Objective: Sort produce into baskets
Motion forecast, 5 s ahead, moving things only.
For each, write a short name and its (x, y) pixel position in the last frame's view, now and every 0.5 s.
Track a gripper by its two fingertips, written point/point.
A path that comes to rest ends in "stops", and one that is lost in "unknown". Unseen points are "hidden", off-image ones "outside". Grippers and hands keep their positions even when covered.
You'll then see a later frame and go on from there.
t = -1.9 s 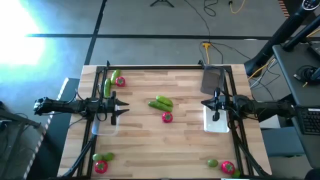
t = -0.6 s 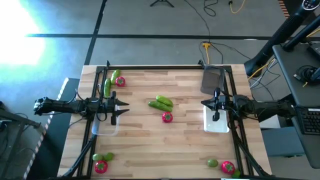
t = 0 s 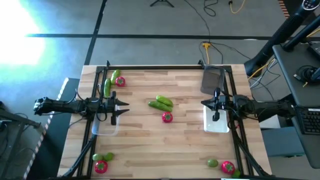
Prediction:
slender green cucumber: (107, 89) (107, 89) (107, 89) (107, 89) (107, 89) (107, 89) (107, 88) (108, 88) (109, 87) (110, 97) (112, 108)
robot's left gripper: (129, 105)/(130, 110) (129, 103)/(130, 108) (125, 91)/(126, 95) (124, 84)/(126, 86) (111, 85)/(117, 86) (103, 86)/(110, 87) (104, 90)/(111, 91) (107, 91)/(113, 92) (108, 88)/(113, 89) (116, 109)/(121, 111) (109, 118)/(114, 119)

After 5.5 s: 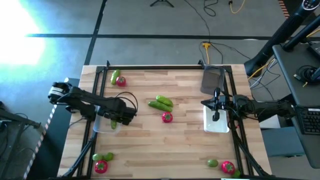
slender green cucumber: (114, 118) (118, 119) (122, 119) stops
dark green cucumber: (161, 106) (161, 106) (161, 106) (161, 106) (161, 106) (158, 111) (131, 109) (118, 116) (114, 117) (112, 118) (111, 119)
robot's left gripper: (112, 118)/(117, 120) (115, 118)/(121, 121) (132, 107)/(138, 112) (154, 101)/(156, 109) (157, 103)/(157, 110) (154, 113)/(155, 116) (126, 110)/(129, 113) (107, 121)/(112, 122) (110, 120)/(115, 121) (111, 119)/(118, 121) (136, 100)/(142, 105)

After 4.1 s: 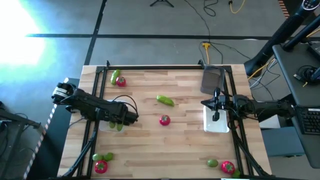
light green cucumber: (166, 101) (166, 101) (166, 101) (166, 101) (166, 101) (166, 101) (166, 101) (165, 101) (163, 100) (133, 113) (115, 121)
robot's left gripper: (111, 120)/(116, 121) (111, 118)/(118, 121) (144, 99)/(149, 105) (157, 88)/(159, 95) (163, 86)/(164, 93) (165, 92)/(166, 99) (166, 95)/(166, 103) (165, 96)/(166, 104) (161, 100)/(162, 105) (138, 111)/(141, 115) (113, 122)/(118, 122)

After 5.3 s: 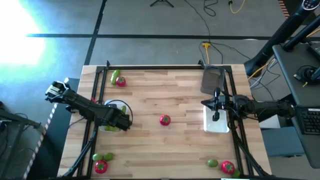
light green cucumber: (115, 77) (115, 77) (115, 77) (115, 77) (115, 77) (115, 77) (115, 77) (114, 76) (113, 75) (111, 81) (109, 101)
robot's left gripper: (111, 122)/(117, 122) (111, 121)/(119, 122) (116, 94)/(124, 95) (114, 77)/(121, 78) (113, 72)/(120, 73) (114, 72)/(120, 73) (112, 76)/(119, 77) (112, 77)/(118, 78) (110, 73)/(114, 74) (113, 86)/(117, 86) (108, 117)/(113, 118)

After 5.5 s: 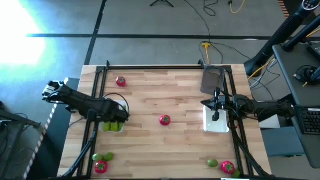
robot's left gripper: (104, 120)/(109, 120) (105, 116)/(110, 117) (105, 115)/(113, 117) (107, 112)/(115, 114) (116, 101)/(124, 103) (146, 93)/(151, 100) (163, 99)/(165, 108) (158, 103)/(160, 112) (148, 98)/(149, 107) stops
robot's right gripper: (201, 103)/(201, 103) (201, 103)/(201, 103) (201, 103)/(201, 103) (201, 103)/(201, 103) (201, 103)/(201, 103) (201, 103)/(201, 103) (201, 104)/(201, 104) (205, 95)/(205, 95) (185, 114)/(185, 114) (169, 122)/(170, 115) (163, 125)/(165, 113)

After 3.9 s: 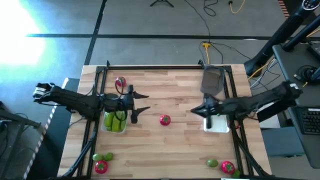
red tomato: (165, 120) (165, 120) (165, 120) (168, 119) (183, 115) (198, 110) (210, 107) hidden hidden hidden hidden
robot's right gripper: (189, 111)/(189, 111) (171, 122)/(171, 117) (163, 124)/(165, 112) (162, 127)/(164, 115) (162, 124)/(164, 116) (190, 116)/(195, 108) (207, 110)/(214, 105) (206, 111)/(213, 107) (202, 111)/(211, 106) (205, 113)/(213, 106) (205, 144)/(212, 135)

